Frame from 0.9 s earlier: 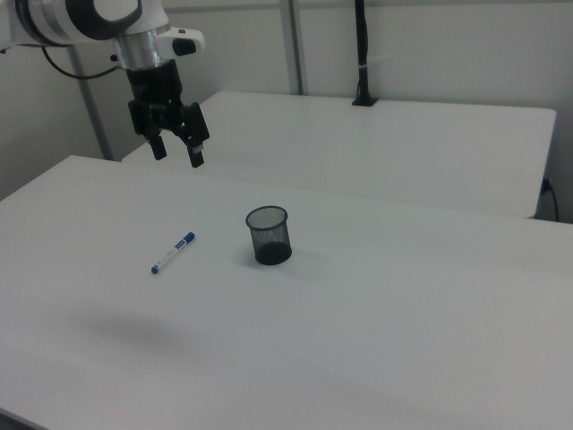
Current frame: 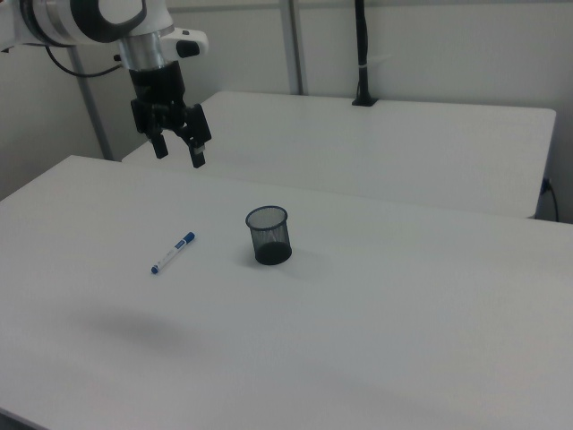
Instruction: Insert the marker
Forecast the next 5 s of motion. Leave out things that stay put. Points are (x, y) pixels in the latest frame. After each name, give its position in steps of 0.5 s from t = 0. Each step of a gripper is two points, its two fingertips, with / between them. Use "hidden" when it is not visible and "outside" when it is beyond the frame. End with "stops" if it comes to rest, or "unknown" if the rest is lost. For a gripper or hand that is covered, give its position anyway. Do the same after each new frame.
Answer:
blue and white marker: (173, 253) (173, 253) (173, 253) (173, 253) (173, 252) (174, 251) (208, 204) (240, 171) (254, 195) (268, 218) (273, 227)
gripper: (200, 165)/(166, 157) (196, 171)/(162, 165) (188, 208)/(158, 200) (187, 232)/(165, 225) (188, 248)/(173, 244) (184, 247)/(179, 246) (212, 207)/(207, 206) (261, 152)/(256, 151) (284, 171)/(280, 169) (288, 185)/(283, 183) (287, 170)/(265, 160)

